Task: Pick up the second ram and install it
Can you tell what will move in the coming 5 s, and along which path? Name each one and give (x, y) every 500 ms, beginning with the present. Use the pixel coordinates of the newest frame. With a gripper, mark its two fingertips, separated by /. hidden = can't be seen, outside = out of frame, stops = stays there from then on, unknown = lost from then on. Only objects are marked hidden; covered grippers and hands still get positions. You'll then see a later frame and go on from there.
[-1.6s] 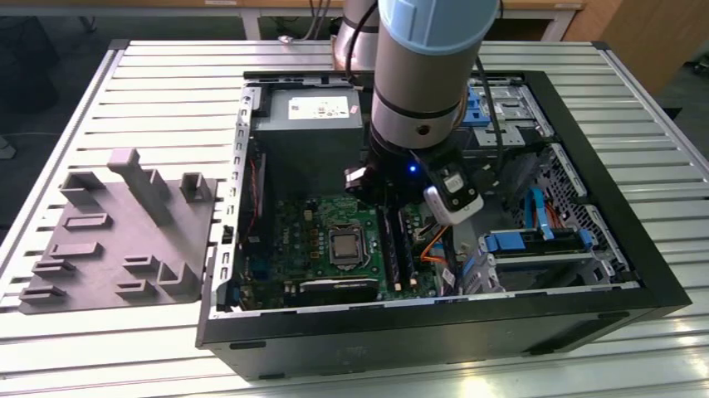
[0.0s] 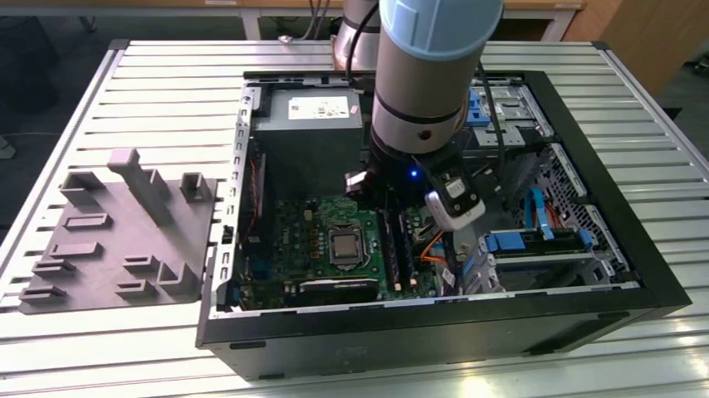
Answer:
gripper: (392, 216)/(391, 216) (392, 217)/(391, 217) (392, 218)/(392, 218) (392, 219)/(392, 219) (392, 220)/(392, 220) (393, 221)/(392, 221) (393, 222)/(392, 222) (393, 223)/(393, 223) (393, 225)/(393, 225) stops

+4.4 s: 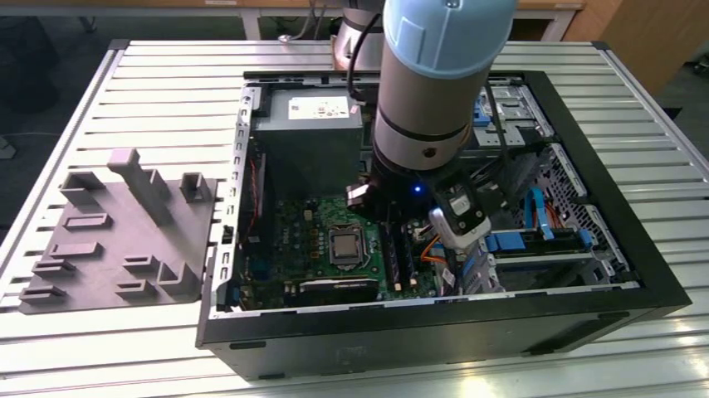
gripper: (394, 227)/(393, 227) (394, 230)/(394, 230) (395, 232)/(394, 232) (395, 234)/(394, 234) (395, 236)/(395, 236) (396, 239)/(395, 239) (396, 241)/(396, 241) (397, 242)/(396, 242) stops

